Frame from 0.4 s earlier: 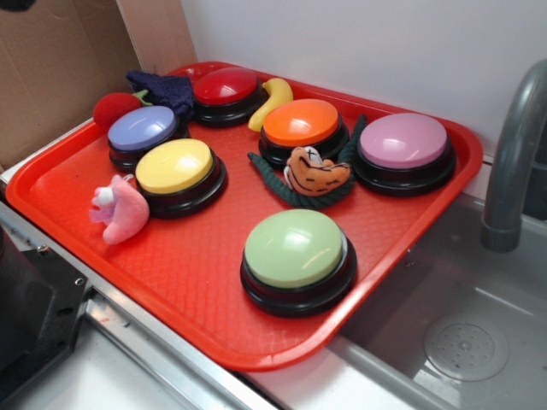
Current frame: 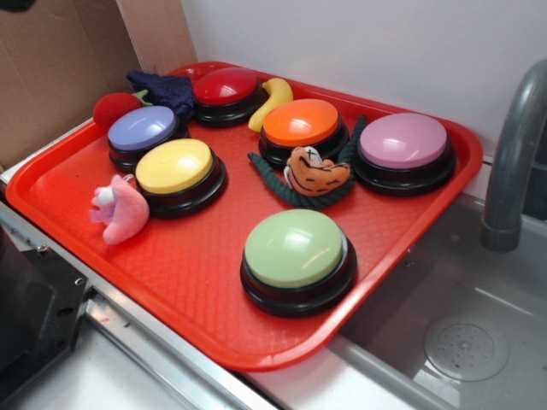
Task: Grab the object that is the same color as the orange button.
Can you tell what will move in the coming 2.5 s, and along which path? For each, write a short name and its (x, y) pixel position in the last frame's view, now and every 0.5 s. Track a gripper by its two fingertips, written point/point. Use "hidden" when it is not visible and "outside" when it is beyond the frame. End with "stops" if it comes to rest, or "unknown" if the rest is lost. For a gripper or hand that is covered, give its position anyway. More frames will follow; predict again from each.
orange plush tiger toy: (315, 173) (315, 173) (315, 173) (317, 174) (317, 174) (280, 139)
robot's right gripper: outside/(27, 6) (126, 27)/(172, 43) (263, 123)/(326, 131) (300, 183)/(361, 187) (306, 185)/(353, 190) (265, 133)/(302, 146)

